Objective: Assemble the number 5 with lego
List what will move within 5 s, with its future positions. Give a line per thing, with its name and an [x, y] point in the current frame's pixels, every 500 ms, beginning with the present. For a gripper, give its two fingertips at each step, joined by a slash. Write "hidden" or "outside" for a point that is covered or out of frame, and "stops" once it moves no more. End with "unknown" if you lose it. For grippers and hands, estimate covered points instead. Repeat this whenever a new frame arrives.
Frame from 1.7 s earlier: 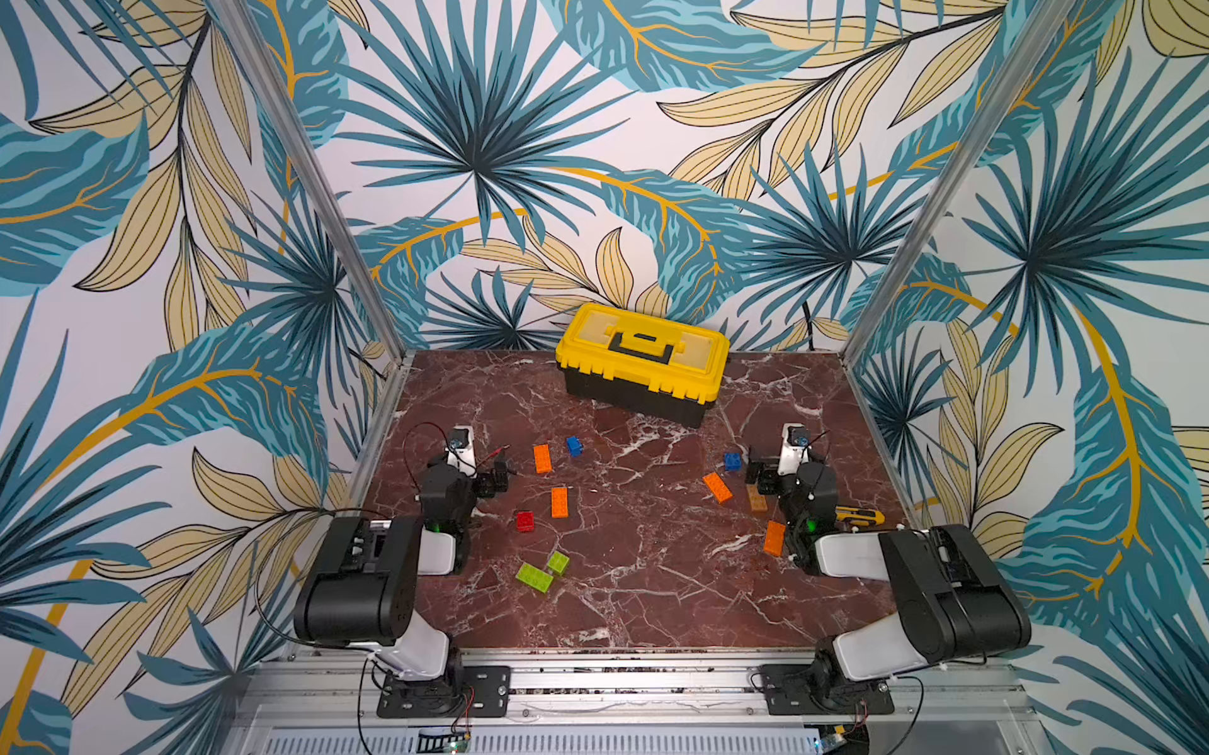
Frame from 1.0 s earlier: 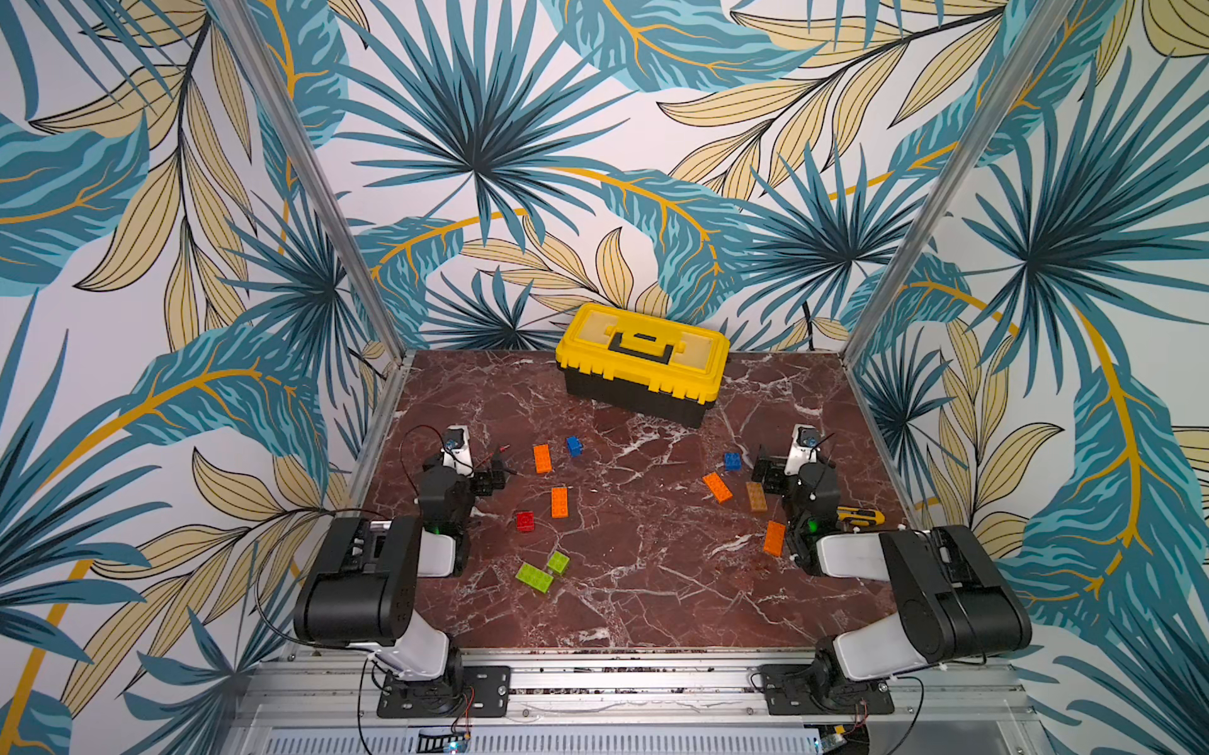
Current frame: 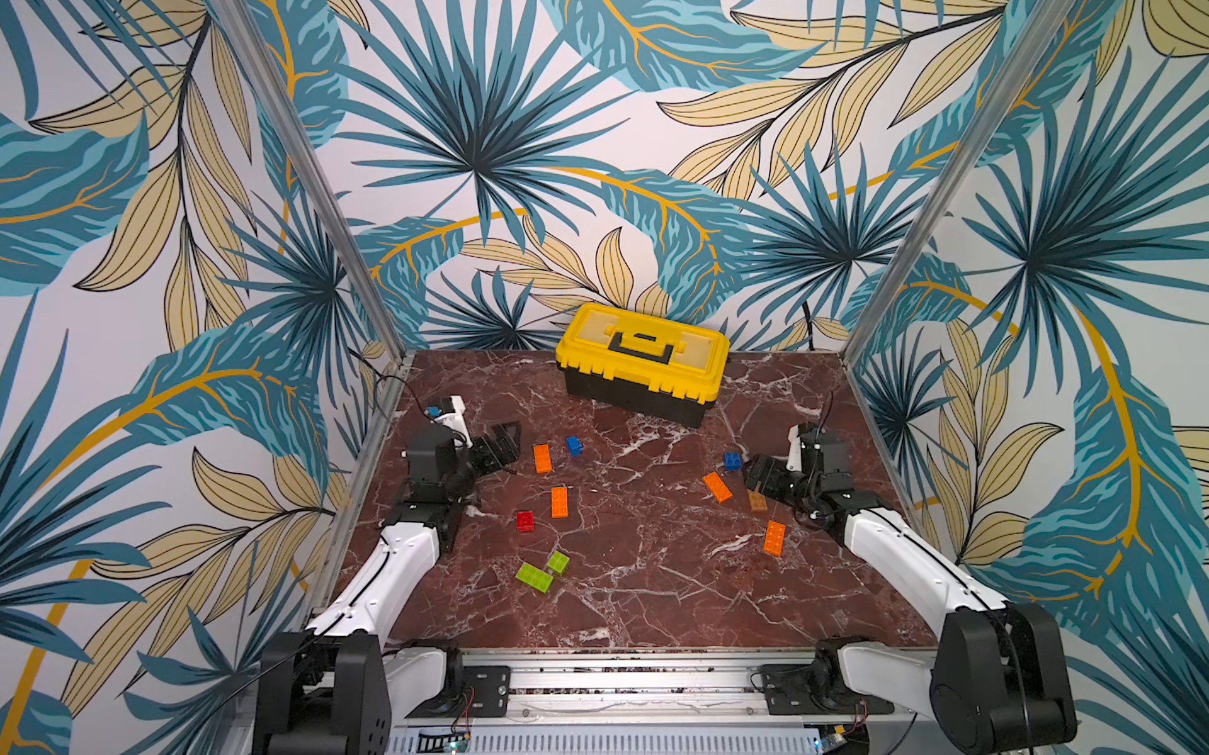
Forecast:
brown lego brick: [756, 496] [756, 496] [756, 496] [756, 496] [756, 496] [758, 498] [728, 501] [688, 504] [662, 533] [654, 549] [656, 547]
robot's left gripper: [482, 439]/[520, 425] [566, 481]/[606, 481] [607, 490]/[649, 500] [622, 490]/[665, 501] [618, 491]/[661, 502] [615, 488]/[659, 499] [602, 473]/[648, 481] [571, 485]/[616, 484] [561, 486]/[606, 482] stops
robot's right gripper: [744, 467]/[782, 482] [748, 490]/[781, 506] [747, 490]/[779, 501] [743, 499]/[774, 507] [744, 499]/[772, 506] [752, 502]/[767, 505] [735, 490]/[750, 491] [687, 518]/[699, 510] [662, 548]/[671, 536] [657, 567]/[663, 553] [665, 561]/[675, 531]

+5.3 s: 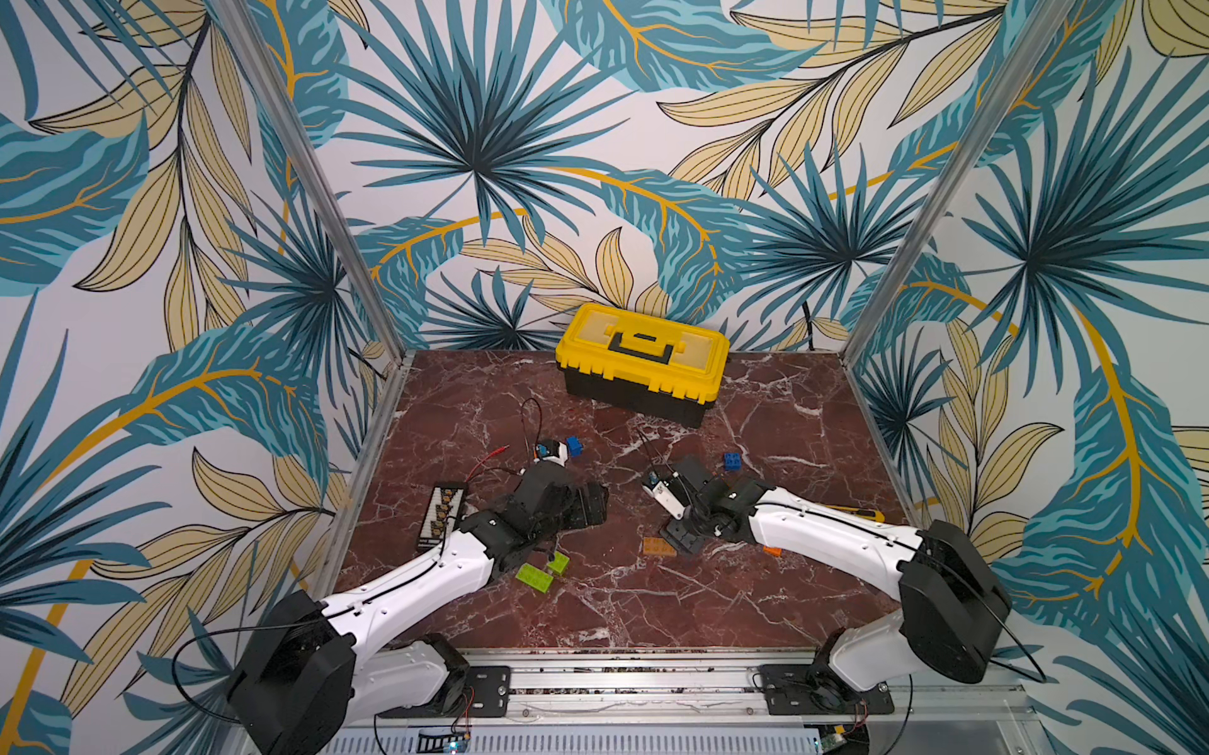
robot's left gripper: [561, 498]/[606, 492] [553, 507]/[598, 500] [496, 541]/[541, 517] [461, 559]/[503, 525] [442, 571]/[483, 531] [437, 573]/[478, 533] [437, 574]/[479, 534] [440, 573]/[482, 534] [466, 547]/[510, 517] [569, 521]/[612, 515] [613, 528]/[655, 528]
robot's right gripper: [669, 536]/[692, 507] [647, 531]/[681, 533] [584, 546]/[609, 542] [550, 561]/[572, 547] [548, 567]/[569, 552] [552, 570]/[567, 558] [551, 570]/[568, 556] [550, 566]/[562, 556] [579, 542]/[593, 534] [664, 529]/[679, 531] [670, 539]/[684, 542]

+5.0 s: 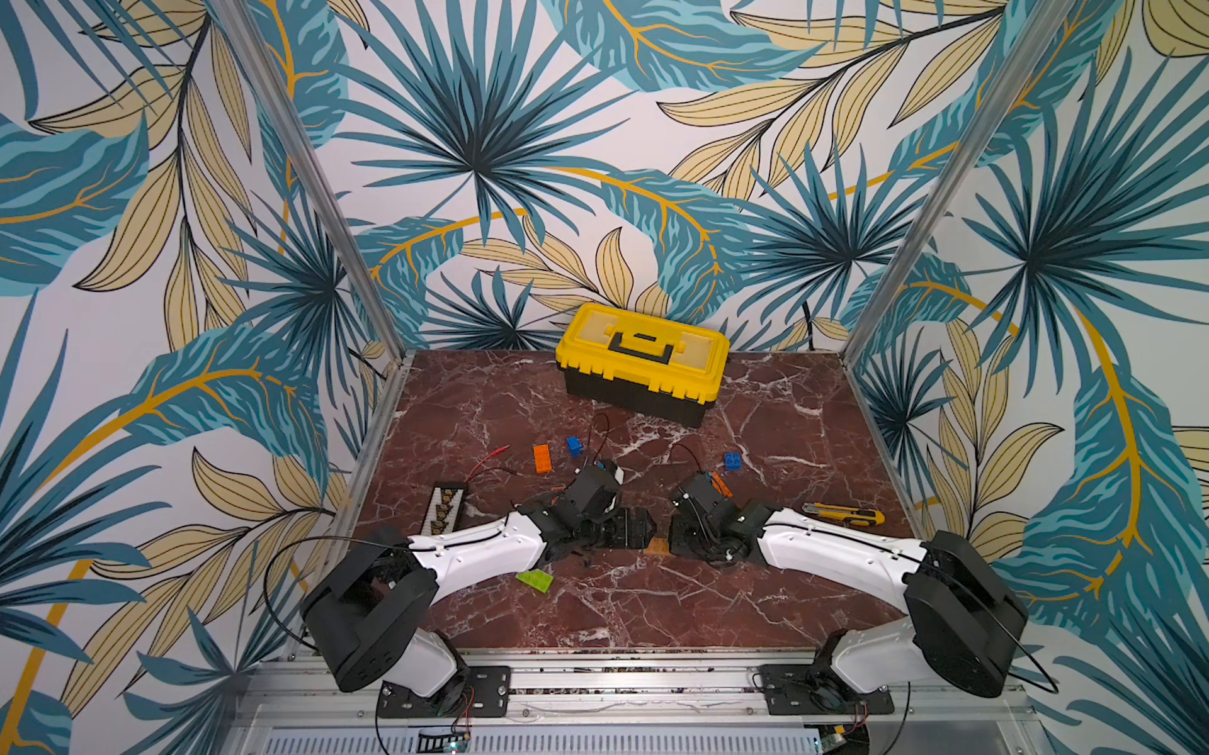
robot's left gripper: [613, 528]/[655, 528] [613, 527]/[655, 525] [614, 526]/[656, 524] [611, 524]/[654, 522] [608, 523]/[651, 520] [607, 522]/[650, 519] [604, 521]/[648, 517] [602, 520]/[646, 515] [602, 520]/[646, 514] [602, 520]/[646, 514] [592, 517]/[636, 510]

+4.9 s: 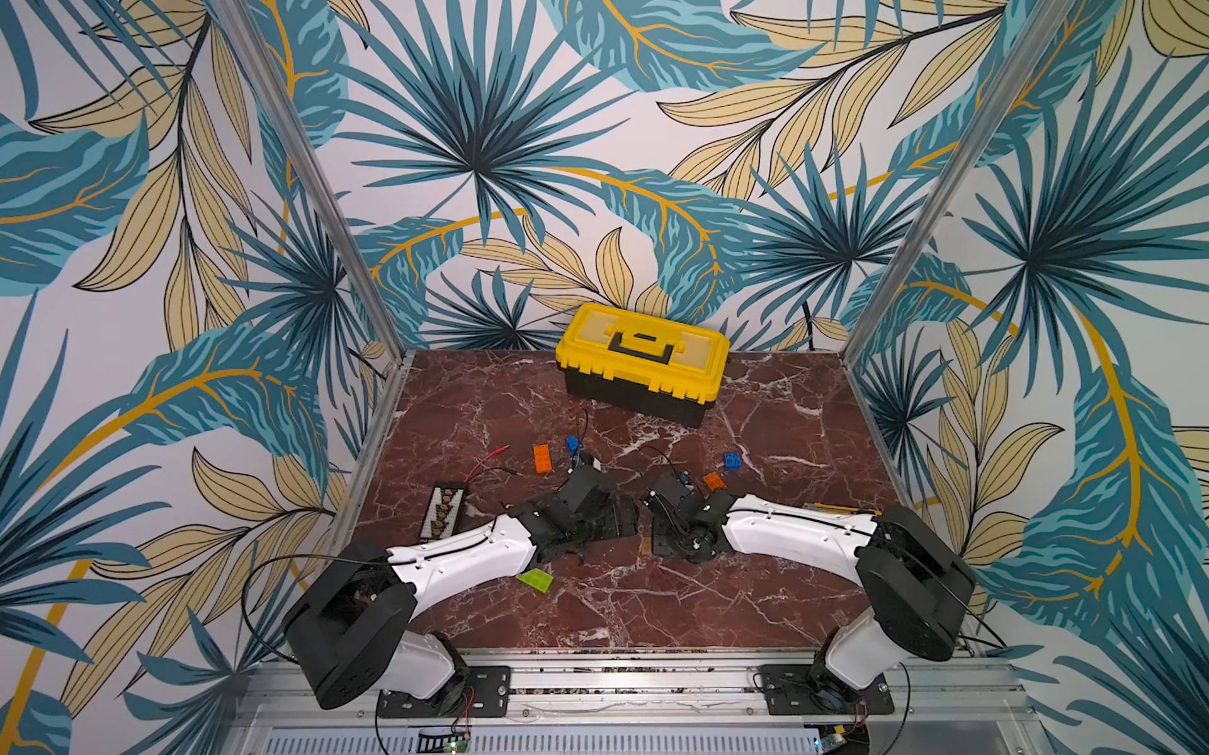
robot's left gripper: [593, 520]/[638, 513] [590, 515]/[635, 507] [591, 515]/[635, 507] [590, 516]/[635, 508] [579, 511]/[623, 502] [560, 513]/[606, 502] [509, 558]/[555, 541] [512, 572]/[561, 567] [522, 575]/[570, 579] [522, 579]/[562, 585] [532, 581]/[565, 586]
robot's right gripper: [659, 544]/[676, 545] [660, 545]/[681, 545] [662, 545]/[677, 545] [651, 537]/[665, 537] [648, 535]/[663, 534] [650, 528]/[678, 527] [618, 524]/[646, 527] [613, 519]/[643, 524] [615, 518]/[646, 523] [628, 520]/[660, 526] [635, 521]/[668, 528]

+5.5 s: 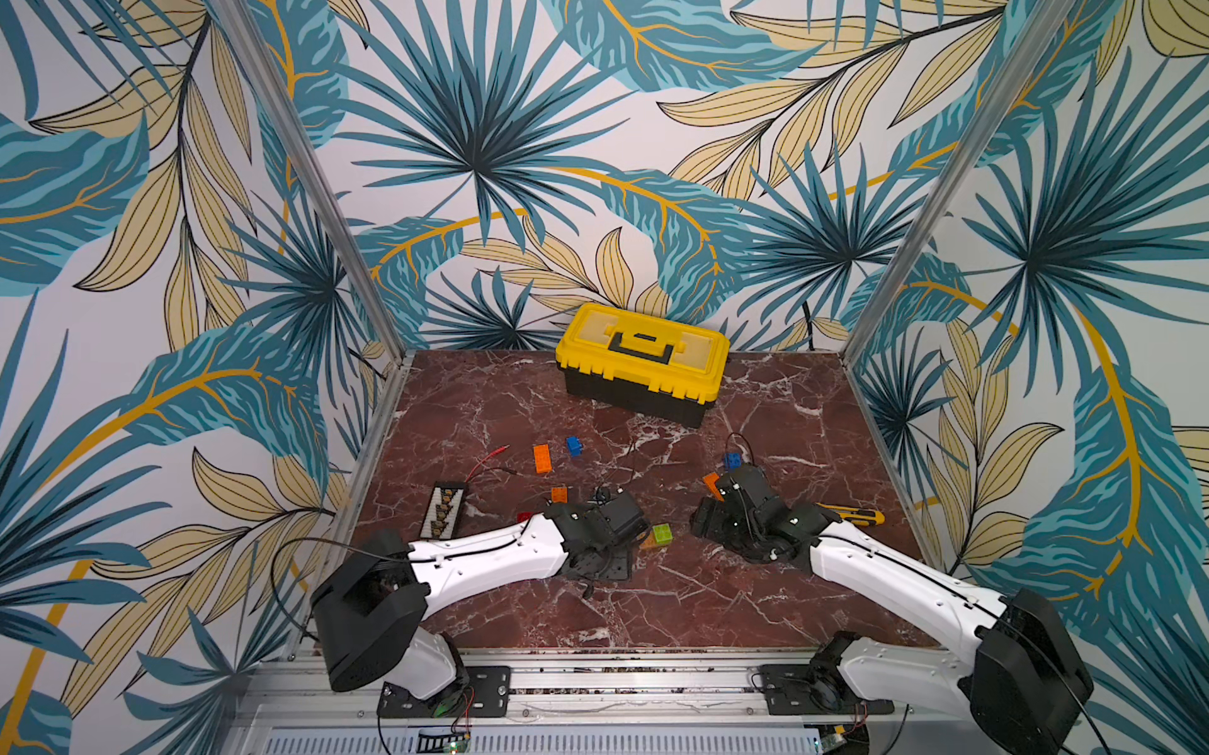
small red lego brick: [525, 521] [525, 521] [525, 521] [525, 521] hidden hidden hidden hidden hidden hidden [606, 476]
robot's left gripper: [590, 566]/[624, 567] [624, 577]/[657, 577] [625, 577]/[661, 577] [624, 557]/[665, 555] [537, 522]/[574, 511] [509, 539]/[542, 530] [511, 527]/[541, 522] [516, 520]/[538, 517] [518, 523]/[535, 521] [545, 494]/[559, 489] [606, 473]/[611, 463]
robot's right gripper: [692, 519]/[731, 536] [705, 536]/[747, 554] [707, 537]/[750, 555] [699, 532]/[739, 547] [636, 513]/[670, 522] [620, 510]/[655, 517] [619, 510]/[654, 517] [604, 511]/[640, 519] [604, 508]/[640, 517] [618, 501]/[657, 510] [645, 481]/[680, 474]

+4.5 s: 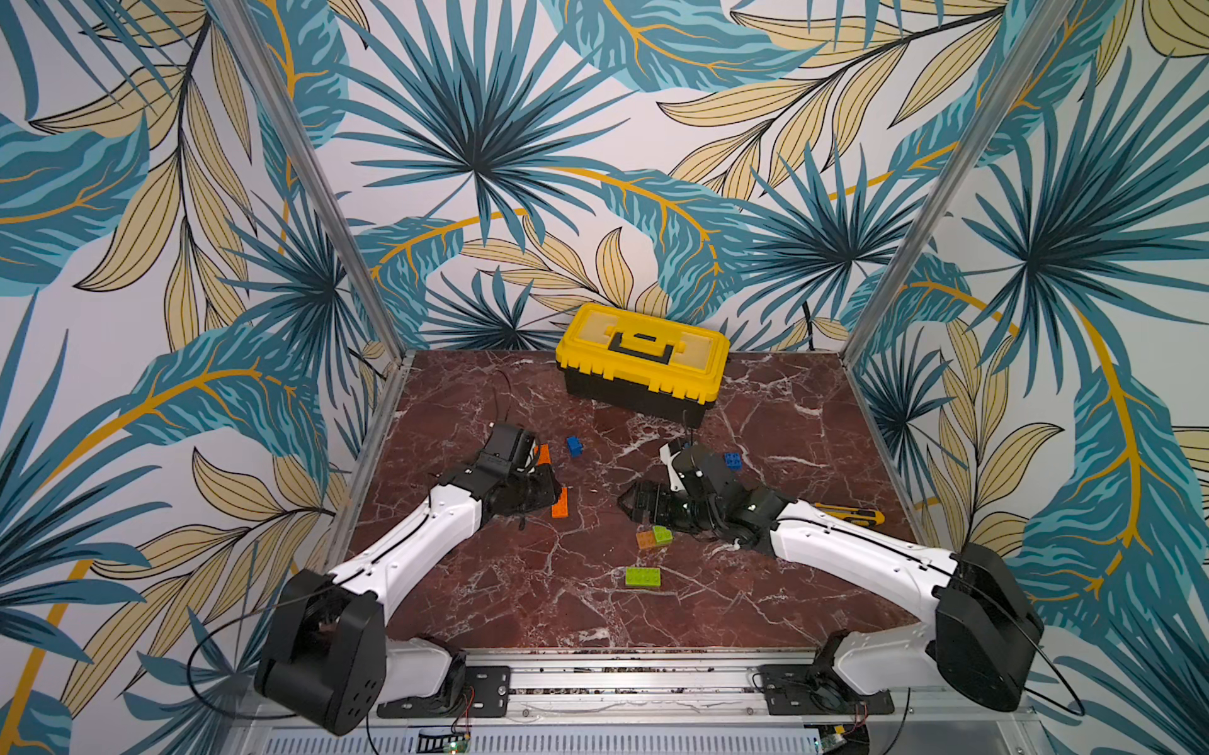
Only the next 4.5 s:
small red lego brick: hidden [606, 476] [617, 474] [622, 473] [623, 472] [622, 472] [656, 491] [690, 554] [700, 587] [701, 591]
robot's left gripper: [545, 494]/[559, 489] [606, 473]/[611, 463] [625, 474]/[628, 463] [626, 472]/[630, 462] [627, 469]/[631, 460] [627, 473]/[632, 457] [592, 483]/[621, 462] [564, 487]/[613, 494] [549, 485]/[599, 496] [552, 484]/[601, 494]
robot's right gripper: [618, 501]/[657, 510] [645, 481]/[680, 474] [629, 476]/[640, 453] [623, 476]/[631, 451] [622, 473]/[626, 456] [622, 472]/[625, 459] [646, 473]/[655, 467] [688, 560]/[703, 560] [693, 589]/[710, 589] [690, 584]/[707, 585]

